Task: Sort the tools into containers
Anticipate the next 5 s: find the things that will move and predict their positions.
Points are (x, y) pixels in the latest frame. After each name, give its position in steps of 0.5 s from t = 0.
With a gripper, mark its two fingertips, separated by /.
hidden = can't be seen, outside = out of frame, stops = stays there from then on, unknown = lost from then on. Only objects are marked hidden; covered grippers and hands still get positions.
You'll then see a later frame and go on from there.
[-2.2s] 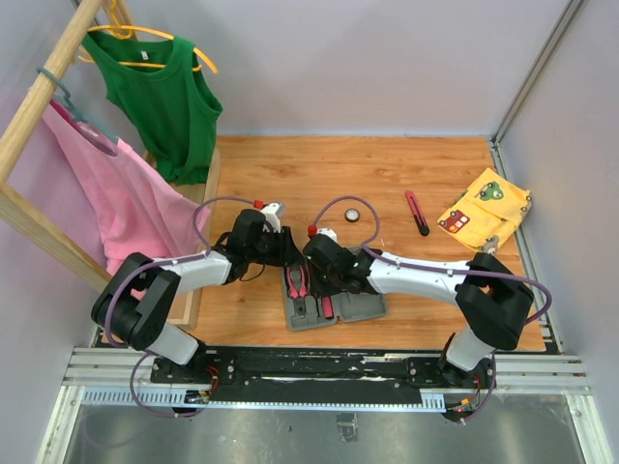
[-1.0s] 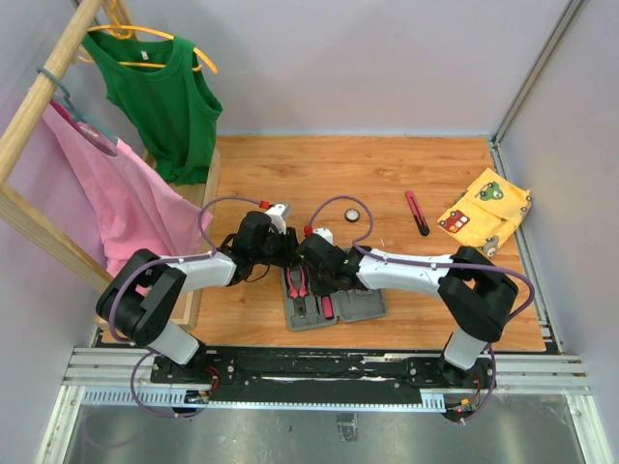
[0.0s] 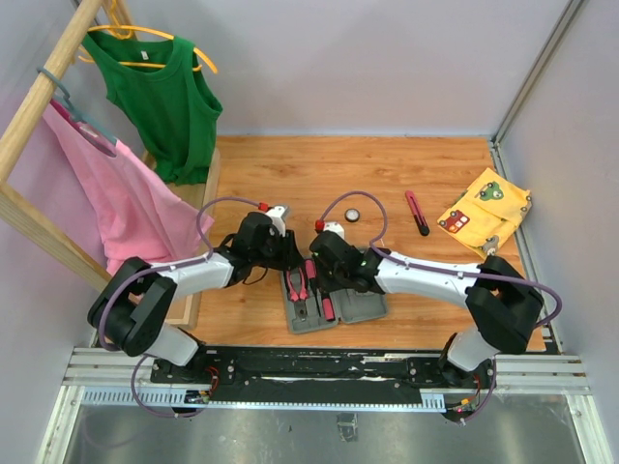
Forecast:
robot's left gripper: (295, 259)/(304, 261) (297, 258)/(306, 259) (302, 264)/(311, 264) (305, 268)/(314, 268) (307, 267)/(314, 268) stops
robot's right gripper: (318, 284)/(322, 283) (328, 290)/(332, 289) (332, 290)/(336, 289) (332, 290)/(337, 290) (334, 292)/(338, 292) (324, 300)/(328, 299) (320, 307)/(323, 307) (319, 309)/(322, 308) stops

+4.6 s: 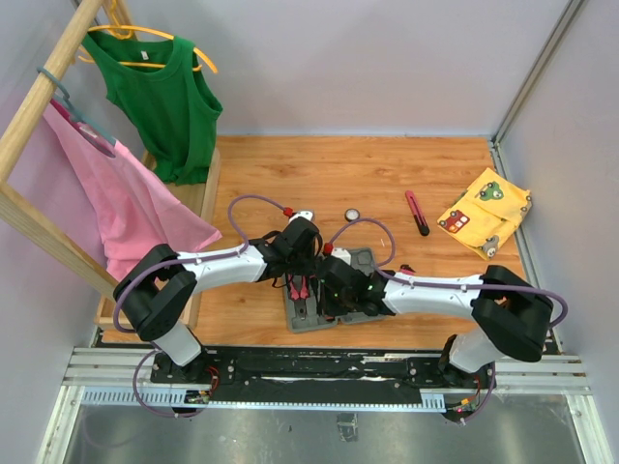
robot's left gripper: (309, 267)/(314, 268) (310, 266)/(315, 267) (309, 266)/(316, 266) (310, 242)/(321, 244) (273, 225)/(289, 226) (255, 226)/(275, 228) (249, 233)/(270, 236) stops
robot's right gripper: (319, 311)/(320, 310) (318, 312)/(318, 312) (316, 304)/(320, 303) (338, 282)/(347, 280) (386, 255)/(398, 255) (402, 233)/(416, 234) (406, 207)/(423, 207) (414, 212)/(430, 213) (414, 218)/(427, 219) (416, 227)/(427, 227) (418, 227)/(426, 227)

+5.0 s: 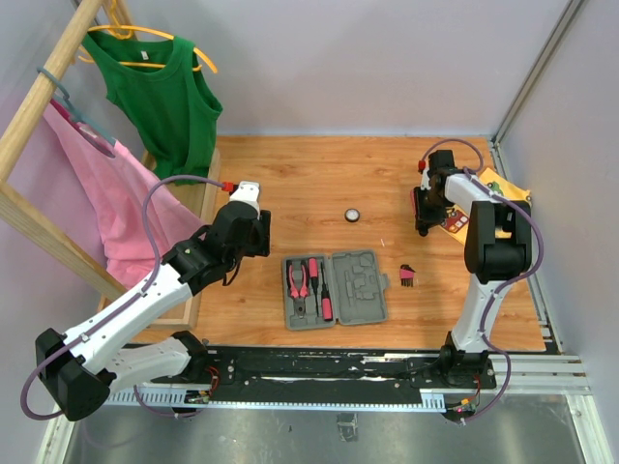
pink utility knife: (418, 213) (426, 193) (373, 218) (333, 244) (318, 258) (316, 262) (319, 263) (324, 263) (329, 263) (338, 275) (347, 290)
robot's left gripper: (247, 232)/(268, 235) (245, 232)/(267, 234) (256, 221)/(283, 222) (291, 234)/(314, 236) (305, 241)/(320, 242) (318, 242)/(320, 243) (316, 245)/(319, 245) (316, 245)/(319, 245) (306, 244)/(321, 244) (291, 251)/(309, 251) (288, 255)/(307, 254)
robot's right gripper: (418, 227)/(426, 227) (422, 210)/(431, 211) (367, 237)/(374, 235) (327, 272)/(333, 270) (318, 278)/(325, 275) (314, 285)/(320, 282) (311, 273)/(323, 268) (308, 273)/(317, 269) (318, 271)/(325, 268) (341, 286)/(348, 284) (342, 295)/(350, 293)

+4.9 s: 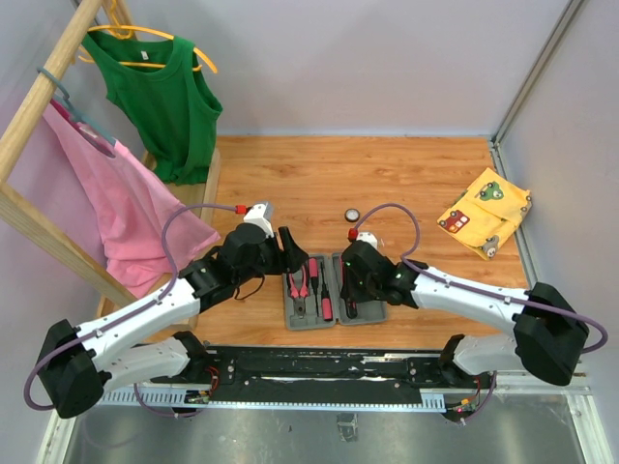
robot's left gripper: (288, 255)/(307, 254) (287, 255)/(308, 254) (288, 257)/(308, 256) (288, 257)/(308, 256) (288, 257)/(308, 256) (294, 270)/(309, 271) (300, 278)/(313, 279) stops
robot's right gripper: (343, 294)/(351, 292) (340, 293)/(347, 292) (340, 296)/(348, 295) (338, 296)/(349, 295) (339, 291)/(350, 290) (345, 288)/(349, 287) (343, 295)/(346, 294) (340, 292)/(343, 292) (338, 289)/(340, 289) (343, 287)/(349, 286) (348, 279)/(352, 278)

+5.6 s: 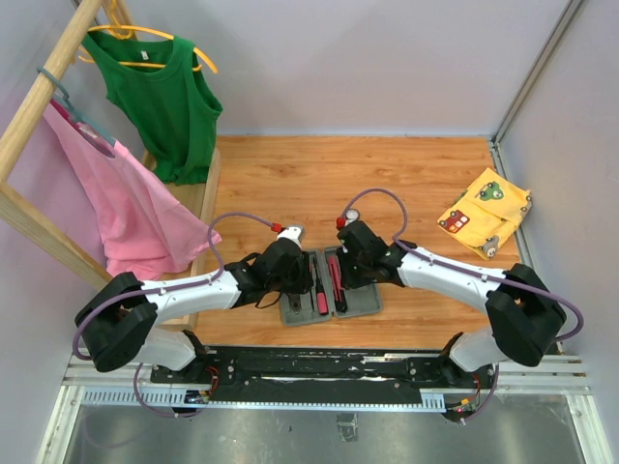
robot's left gripper: (302, 280)/(313, 282) (303, 280)/(313, 282) (303, 281)/(313, 283) (303, 283)/(313, 285) (303, 284)/(313, 285) (303, 284)/(312, 285) (300, 272)/(310, 274) (291, 259)/(304, 261) (283, 251)/(298, 253) (284, 253)/(298, 255) (284, 256)/(298, 258)
robot's right gripper: (343, 283)/(346, 282) (338, 284)/(341, 283) (339, 284)/(340, 284) (339, 286)/(340, 286) (337, 287)/(337, 287) (336, 284)/(338, 283) (338, 266)/(349, 262) (367, 264)/(382, 261) (394, 265)/(416, 267) (395, 276)/(415, 279) (396, 276)/(414, 278)

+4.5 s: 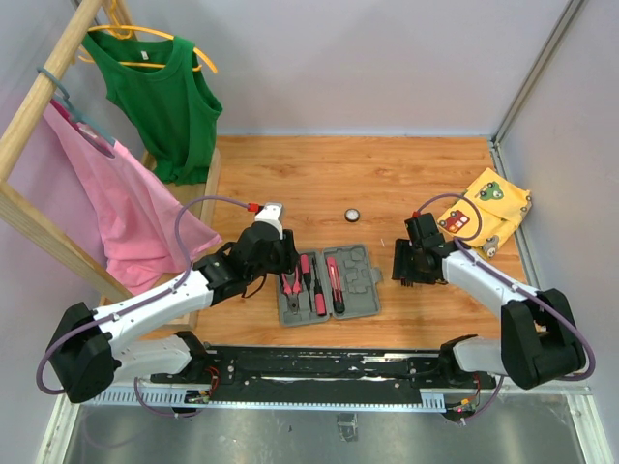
hex key set in pink holder: (407, 276) (407, 276) (406, 275) (407, 273) (402, 274) (383, 275) (369, 274) hidden hidden hidden hidden
robot's right gripper: (396, 277)/(415, 279) (396, 276)/(414, 278) (399, 273)/(414, 274) (402, 270)/(413, 271) (399, 270)/(410, 270) (371, 280)/(381, 277) (357, 273)/(366, 268) (349, 297)/(352, 286) (359, 305)/(358, 294) stops

